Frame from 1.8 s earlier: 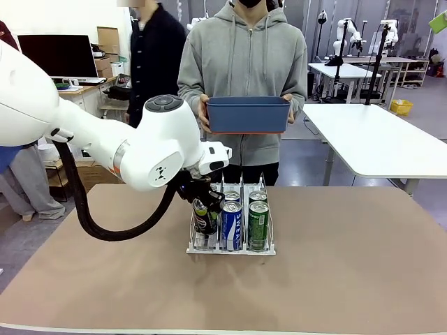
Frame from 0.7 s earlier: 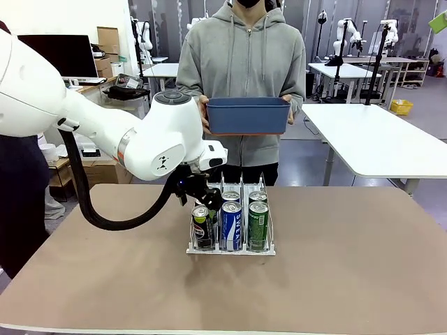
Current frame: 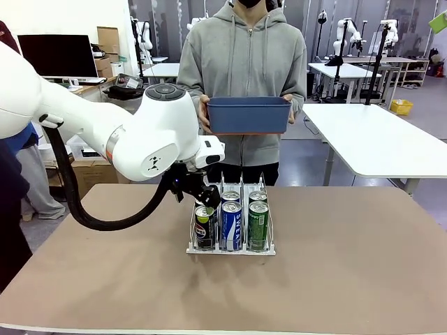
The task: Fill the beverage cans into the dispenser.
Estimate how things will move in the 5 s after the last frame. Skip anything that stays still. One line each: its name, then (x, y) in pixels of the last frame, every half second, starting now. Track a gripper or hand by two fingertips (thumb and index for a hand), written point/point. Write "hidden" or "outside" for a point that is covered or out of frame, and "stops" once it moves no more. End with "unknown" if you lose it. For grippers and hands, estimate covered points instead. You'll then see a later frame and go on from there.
green soda can: hidden hidden hidden hidden hidden hidden hidden (277, 59) (333, 51) (335, 69) (339, 71)
blue plastic bin: (249, 115) (249, 115) (249, 115) (250, 115) (249, 115) (247, 114) (245, 113) (239, 110) (217, 113) (206, 117) (209, 119)
hand on the left: (208, 100)/(210, 124) (208, 99)/(210, 124) (209, 99)/(210, 124) (209, 100)/(211, 125) (211, 100)/(210, 124) (213, 101)/(208, 123) (211, 100)/(207, 121) (205, 96)/(200, 118) (187, 99)/(178, 120) (175, 105)/(165, 124) (179, 106)/(168, 126)
hand on the right: (284, 98)/(290, 119) (283, 98)/(289, 119) (283, 98)/(290, 119) (283, 99)/(290, 120) (282, 94)/(286, 104) (271, 91)/(270, 88) (256, 94)/(251, 97) (276, 58)/(272, 63) (319, 51)/(337, 58) (322, 65)/(339, 79) (326, 65)/(343, 81)
robot's left gripper: (209, 211)/(182, 199) (205, 205)/(179, 192) (166, 163)/(145, 151) (142, 100)/(127, 94) (127, 62)/(114, 60) stops

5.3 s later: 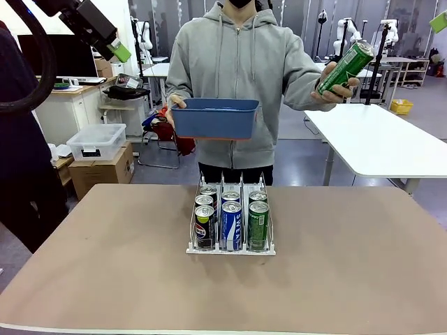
green soda can: (345, 70) (350, 75) (352, 78) (351, 79) (350, 80) (348, 80) stops
blue Pocari Sweat can: (219, 115) hidden (227, 117) stops
blue plastic bin: (214, 119) (222, 120) stops
hand on the left: (184, 106)/(174, 126) (191, 107)/(181, 126) stops
hand on the right: (333, 64)/(349, 81) (337, 69)/(353, 88) (339, 71)/(355, 90) (338, 71)/(355, 91) stops
robot's right gripper: outside/(438, 24) outside/(438, 24) (442, 30)/(422, 34) (407, 43)/(386, 49) (389, 49)/(369, 56) (379, 55)/(359, 62) (370, 65)/(351, 71) (368, 67)/(350, 73) (365, 70)/(347, 75) (361, 72)/(349, 76) (358, 75)/(348, 79)

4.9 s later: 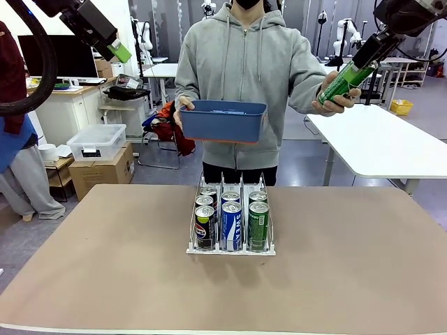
green soda can: (346, 81) (346, 82) (346, 82) (346, 83) (346, 83) (346, 83) (347, 105) (337, 136) (326, 166) (318, 185) (304, 190)
blue Pocari Sweat can: (227, 117) (225, 117) (224, 117) (222, 117) (214, 120) (218, 119) (230, 117) (233, 117) (236, 118) (238, 119) (240, 119)
blue plastic bin: (223, 121) (221, 122) (219, 122) (217, 122) (209, 124) (214, 124) (229, 119) (232, 121) (236, 122) (238, 123) (240, 123)
hand on the left: (193, 107)/(182, 126) (191, 108)/(179, 126) (189, 108)/(177, 126) (186, 108)/(175, 126) (178, 112)/(167, 130) (182, 110)/(171, 130) (197, 106)/(186, 126) (200, 108)/(191, 128) (203, 110)/(195, 130) (206, 111)/(198, 131) (208, 110)/(200, 130)
hand on the right: (335, 73)/(351, 92) (335, 69)/(359, 96) (336, 65)/(366, 100) (337, 61)/(374, 103) (347, 93)/(383, 119) (363, 93)/(384, 131) (275, 102)/(271, 133) (275, 104)/(273, 133) (276, 106)/(275, 133) (276, 107)/(277, 133) (278, 107)/(279, 133)
robot's right gripper: (358, 75)/(348, 79) (358, 75)/(347, 78) (357, 74)/(347, 78) (357, 75)/(347, 79) (357, 75)/(347, 79) (357, 76)/(346, 79) (358, 95)/(343, 98) (362, 136)/(346, 140) (332, 173)/(321, 179) (331, 174)/(320, 179) (315, 183)/(301, 187)

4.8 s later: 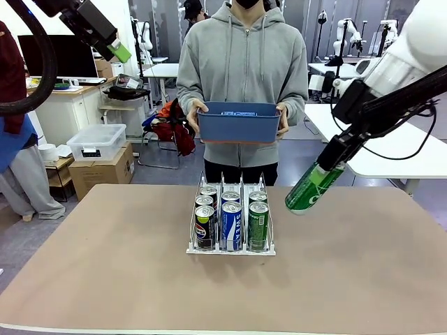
green soda can: (314, 186) (289, 198) (287, 209) (282, 216) (277, 223) (272, 228) (269, 226) (265, 222) (265, 216) (260, 217) (260, 223)
green soda can: (258, 225) (258, 225) (258, 225) (258, 225) (258, 225) (258, 225) (258, 222) (257, 218) (258, 210) stops
green soda can: (258, 212) (258, 212) (258, 212) (258, 212) (258, 212) (258, 212) (257, 210) (256, 208) (255, 201) stops
robot's right gripper: (325, 176)/(314, 181) (301, 190)/(283, 194) (298, 202)/(279, 206) (290, 212)/(271, 218) (282, 223)/(265, 230) (283, 221)/(266, 228) (278, 217)/(260, 223) (275, 215)/(257, 220) (273, 210)/(256, 214) (269, 211)/(252, 215) (270, 215)/(253, 221)

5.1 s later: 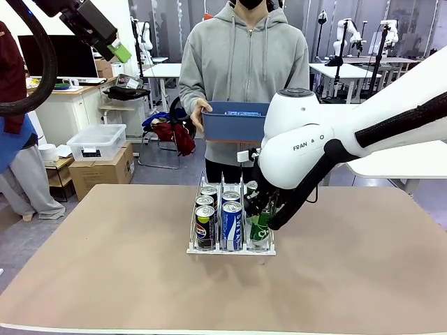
robot's right gripper: (271, 216)/(254, 221) (277, 210)/(252, 218) (279, 203)/(251, 211) (279, 205)/(251, 213) (278, 188)/(253, 196) (307, 133)/(283, 140) (331, 79)/(307, 81) (349, 56)/(327, 57) (348, 56)/(326, 57) (363, 43)/(344, 42) (362, 43)/(343, 42)

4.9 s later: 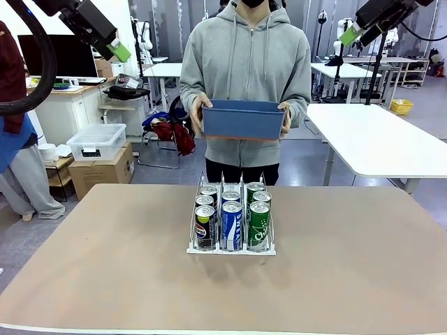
blue Pocari Sweat can: (242, 117) (239, 111) (226, 91) (201, 52) (187, 64) (174, 76) (160, 88) (162, 90) (164, 92) stops
blue plastic bin: (243, 119) (241, 114) (239, 117) (233, 117) (235, 119) (237, 122) (238, 124) (240, 125) (241, 125) stops
hand on the left: (212, 106)/(202, 126) (230, 105)/(235, 107) (220, 87)/(228, 93) (198, 50)/(209, 60) (189, 61)/(189, 72) (181, 72)/(169, 84) (172, 83)/(149, 96) (174, 85)/(151, 99) (176, 87)/(152, 101) stops
hand on the right: (278, 106)/(283, 128) (277, 98)/(280, 121) (274, 103)/(277, 126) (269, 105)/(271, 128) (270, 107)/(273, 130) (272, 109)/(276, 132) (273, 111)/(278, 134) (275, 111)/(280, 135) (277, 112)/(281, 135) stops
robot's left gripper: (126, 59)/(112, 57) (126, 59)/(112, 57) (126, 59)/(112, 57) (126, 59)/(112, 57) (126, 59)/(112, 57) (126, 59)/(112, 57) (126, 59)/(112, 57) (134, 59)/(116, 57) (148, 70)/(127, 66) (156, 80)/(138, 72) (162, 82)/(145, 74)

